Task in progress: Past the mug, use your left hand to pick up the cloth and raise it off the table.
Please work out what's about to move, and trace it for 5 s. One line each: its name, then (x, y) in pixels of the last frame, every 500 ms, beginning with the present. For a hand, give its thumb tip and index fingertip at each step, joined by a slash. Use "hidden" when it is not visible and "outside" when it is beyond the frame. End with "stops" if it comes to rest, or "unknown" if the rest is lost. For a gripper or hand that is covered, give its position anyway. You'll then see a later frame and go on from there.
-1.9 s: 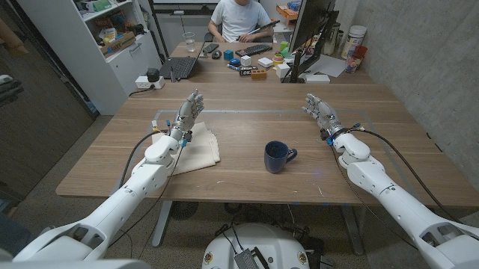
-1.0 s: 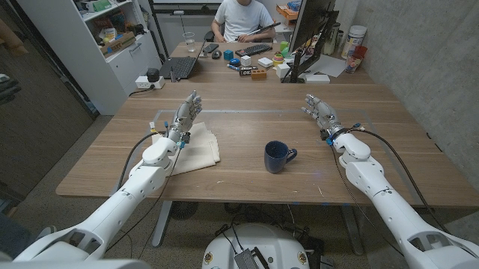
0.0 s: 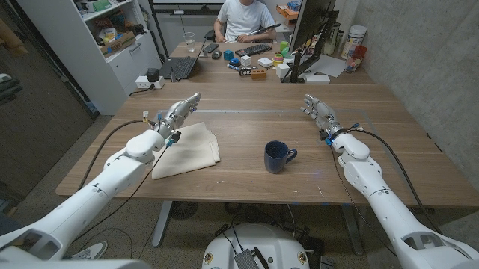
left robot hand: (199, 93)/(199, 98) (209, 101)/(202, 96) (212, 106)/(203, 92) (213, 108)/(205, 90) (218, 115)/(212, 94) (220, 124)/(216, 100) (221, 132)/(219, 105) (222, 138)/(221, 110) (218, 148)/(216, 121) (213, 157)/(212, 130) (208, 163)/(210, 135)
right robot hand: (301, 108)/(305, 99) (299, 108)/(303, 99) (299, 108)/(302, 99) (298, 108)/(301, 100) (297, 108)/(301, 99) (297, 106)/(300, 98) (297, 104)/(300, 96) (296, 103)/(299, 94) (295, 100)/(299, 91) (295, 97)/(299, 88) (297, 96)/(300, 87)

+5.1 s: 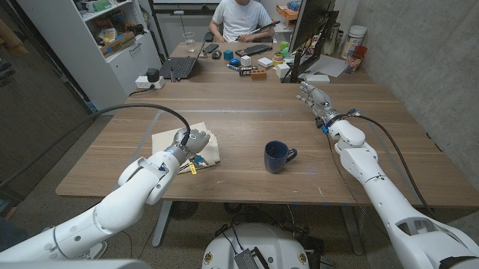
left robot hand: (207, 164)/(210, 136) (206, 166)/(209, 139) (205, 169)/(209, 142) (205, 172)/(209, 145) (203, 172)/(206, 146) (201, 170)/(203, 145) (201, 169)/(201, 145) (201, 167)/(201, 146) (200, 162)/(200, 146) (200, 160)/(198, 147) (198, 158)/(196, 148)

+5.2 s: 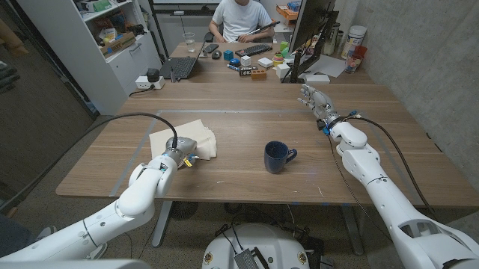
cream cloth: (183, 145) (183, 146) (183, 147) (183, 148) (183, 149) (182, 148) (180, 145) (177, 140) (172, 132) (168, 123) (162, 108)
left robot hand: (197, 157)/(195, 148) (195, 155)/(194, 147) (193, 152)/(192, 146) (192, 150)/(191, 144) (190, 148)/(189, 143) (189, 143)/(188, 139) (187, 135)/(186, 131) (184, 121)/(183, 117) (181, 110)/(181, 106) (177, 97)/(177, 92) (170, 78)/(170, 73)

